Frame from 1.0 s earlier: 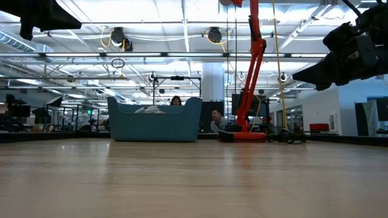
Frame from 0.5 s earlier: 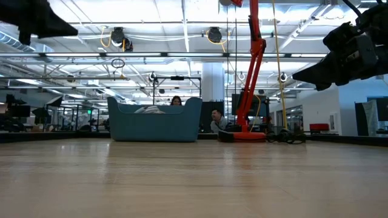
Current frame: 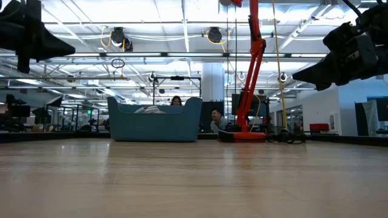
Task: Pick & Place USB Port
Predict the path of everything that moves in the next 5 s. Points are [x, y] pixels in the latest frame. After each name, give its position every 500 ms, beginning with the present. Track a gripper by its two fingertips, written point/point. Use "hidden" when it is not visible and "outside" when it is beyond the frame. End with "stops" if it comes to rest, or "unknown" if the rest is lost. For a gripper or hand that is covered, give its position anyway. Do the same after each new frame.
robot's left gripper: [75, 49]/[76, 48] [77, 54]/[77, 53] [87, 32]/[87, 31] [122, 18]/[122, 18] [117, 48]/[117, 47] [114, 58]/[114, 58] [110, 82]/[110, 82] [101, 109]/[101, 108] [104, 89]/[104, 88] [103, 74]/[103, 73] [100, 61]/[99, 60]

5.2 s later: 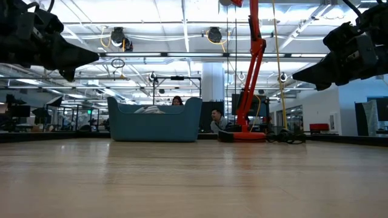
robot's right gripper: [296, 97]/[296, 97] [296, 97]/[296, 97] [296, 97]/[296, 97] [296, 97]/[296, 97] [296, 88]/[296, 88] [297, 72]/[297, 72] stops

